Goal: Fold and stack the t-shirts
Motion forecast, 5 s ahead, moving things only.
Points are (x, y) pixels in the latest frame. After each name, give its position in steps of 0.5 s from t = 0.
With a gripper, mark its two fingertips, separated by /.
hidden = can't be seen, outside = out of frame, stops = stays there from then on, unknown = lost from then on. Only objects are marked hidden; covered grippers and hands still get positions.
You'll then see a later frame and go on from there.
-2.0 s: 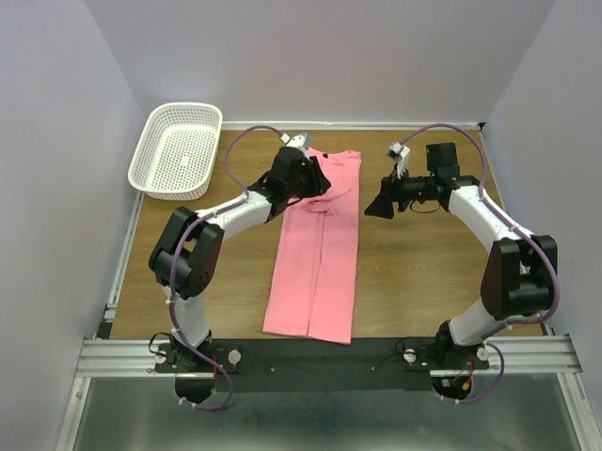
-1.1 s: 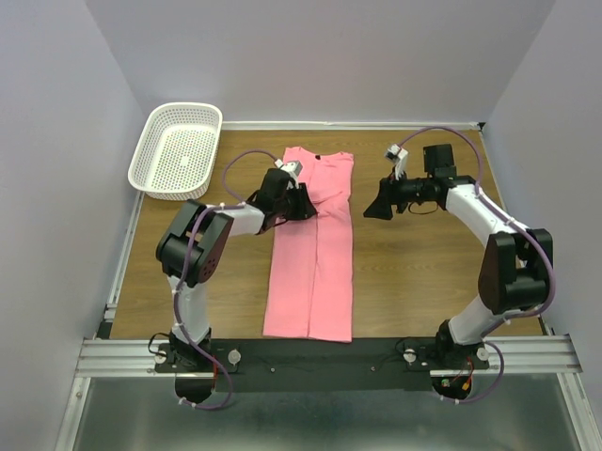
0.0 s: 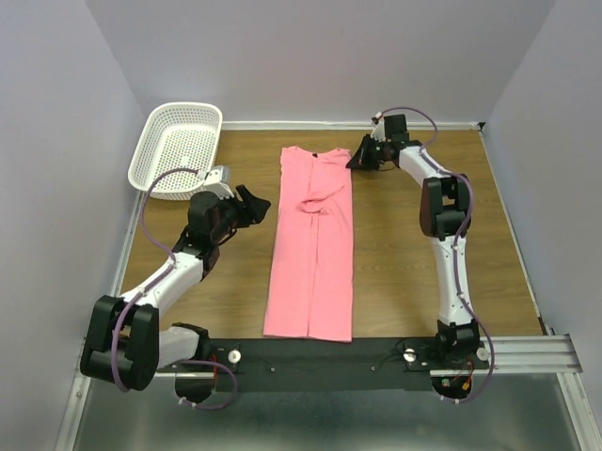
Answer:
pink t-shirt: (313, 246) (317, 238) (320, 230) (323, 224) (323, 224) (323, 223) (323, 222) (323, 214) (323, 194) stops
robot's left gripper: (254, 204)/(268, 202) (254, 206)/(268, 203) (287, 267)/(301, 267) (291, 337)/(306, 331) (283, 319)/(292, 309) (288, 296)/(288, 296) (292, 291)/(292, 291) (290, 277)/(290, 277) (295, 210)/(295, 210) (294, 200)/(294, 200) (292, 198)/(292, 198)
robot's right gripper: (346, 167)/(346, 167) (345, 143)/(359, 146) (352, 253)/(351, 223) (355, 308)/(348, 279) (355, 306)/(348, 276) (358, 312)/(349, 283) (354, 312)/(348, 298) (350, 292)/(350, 292) (352, 216)/(352, 216) (349, 200)/(349, 200) (346, 197)/(346, 197)

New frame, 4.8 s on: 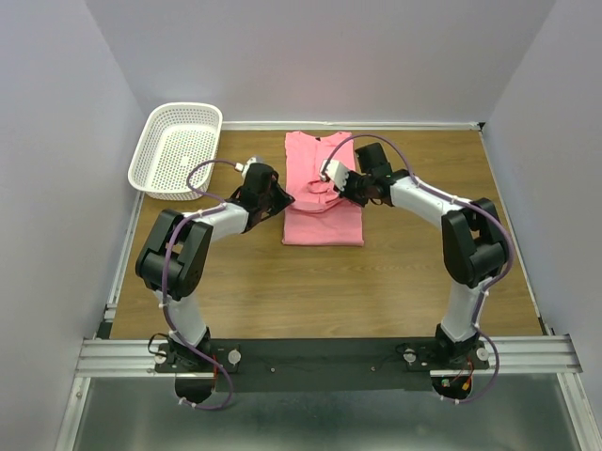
pink t-shirt: (322, 190) (322, 189) (322, 189) (322, 189) (322, 189) (332, 224) (340, 238) (340, 215) (338, 203) (340, 204) (342, 209)
robot's left gripper: (292, 199)/(292, 199) (283, 194)/(295, 185) (281, 209)/(295, 203) (287, 244)/(300, 235) (292, 236)/(296, 234) (306, 269)/(306, 269) (317, 266)/(317, 266) (315, 178)/(315, 178) (310, 169)/(310, 169) (310, 169)/(310, 169) (317, 207)/(317, 207)
robot's right gripper: (346, 197)/(346, 197) (341, 190)/(347, 179) (356, 231)/(357, 210) (356, 252)/(355, 230) (349, 240)/(349, 232) (364, 268)/(364, 268) (378, 284)/(378, 284) (368, 184)/(368, 184) (362, 176)/(362, 176) (362, 173)/(362, 173) (375, 205)/(375, 205)

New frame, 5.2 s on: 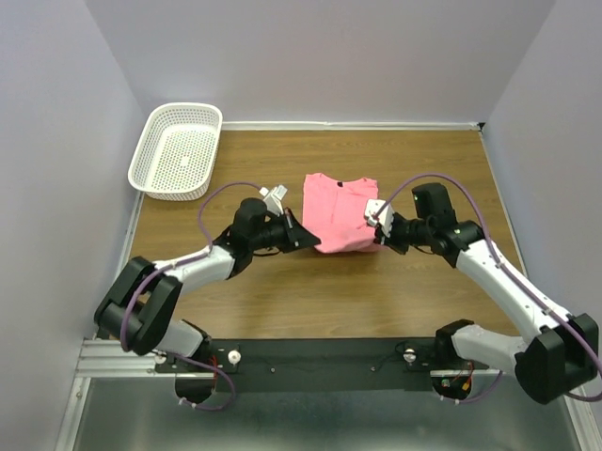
pink t-shirt: (341, 214) (340, 221) (340, 222) (341, 218) (343, 210) (341, 203) stops
robot's left gripper: (320, 240)/(320, 240) (310, 256)/(310, 256) (317, 231)/(317, 231) (317, 204)/(317, 204) (317, 190)/(317, 190) (311, 181)/(315, 178) (296, 160)/(304, 157) (297, 171)/(309, 172) (299, 184)/(310, 186) (305, 185)/(316, 187) (313, 187)/(315, 187)
robot's right gripper: (374, 239)/(374, 239) (372, 256)/(372, 256) (371, 246)/(371, 246) (368, 209)/(368, 209) (372, 193)/(372, 193) (366, 186)/(371, 178) (372, 179)/(385, 168) (362, 193)/(372, 180) (366, 194)/(376, 183) (366, 192)/(375, 183) (370, 190)/(371, 188)

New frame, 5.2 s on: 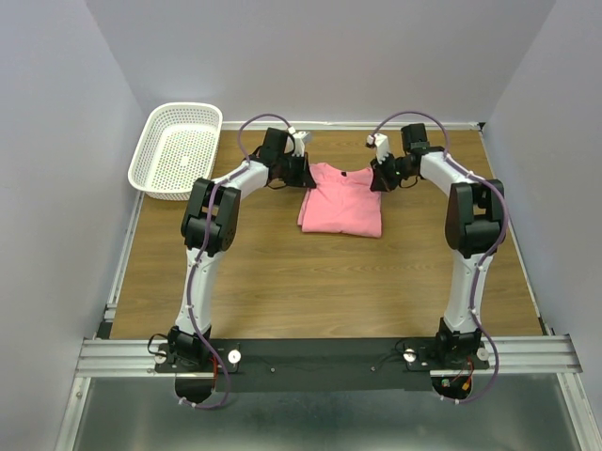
pink t-shirt: (341, 201) (345, 197) (348, 184) (351, 170) (353, 164) (353, 161) (350, 161) (350, 161) (350, 161) (350, 163) (358, 167)
robot's left gripper: (315, 186)/(315, 186) (318, 173)/(318, 173) (329, 142)/(329, 142) (334, 132)/(334, 132) (331, 135)/(331, 135) (325, 128)/(325, 128) (297, 138)/(306, 130) (301, 149)/(312, 144) (310, 171)/(322, 168) (322, 180)/(325, 180) (288, 185)/(298, 184)
robot's right gripper: (371, 189)/(371, 189) (379, 177)/(379, 177) (382, 153)/(382, 153) (388, 148)/(388, 148) (389, 146)/(389, 146) (385, 137)/(385, 137) (380, 138)/(395, 134) (373, 151)/(389, 148) (373, 164)/(389, 167) (369, 170)/(384, 177) (381, 180)/(381, 180)

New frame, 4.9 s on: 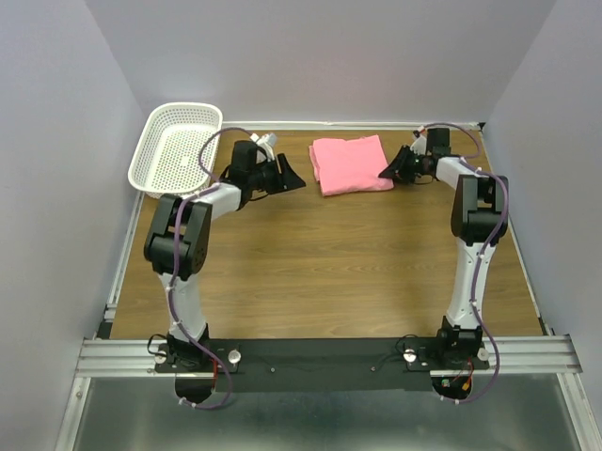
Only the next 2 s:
pink t-shirt: (351, 165) (386, 175) (438, 181) stops
robot's left gripper: (296, 186)/(305, 183) (265, 198)/(277, 199) (256, 212)/(269, 215) (204, 191)/(235, 193) (177, 195)/(209, 191)
robot's right gripper: (379, 177)/(381, 179) (418, 184)/(418, 184) (469, 193)/(491, 193) (457, 214)/(485, 203) (491, 195)/(527, 207)

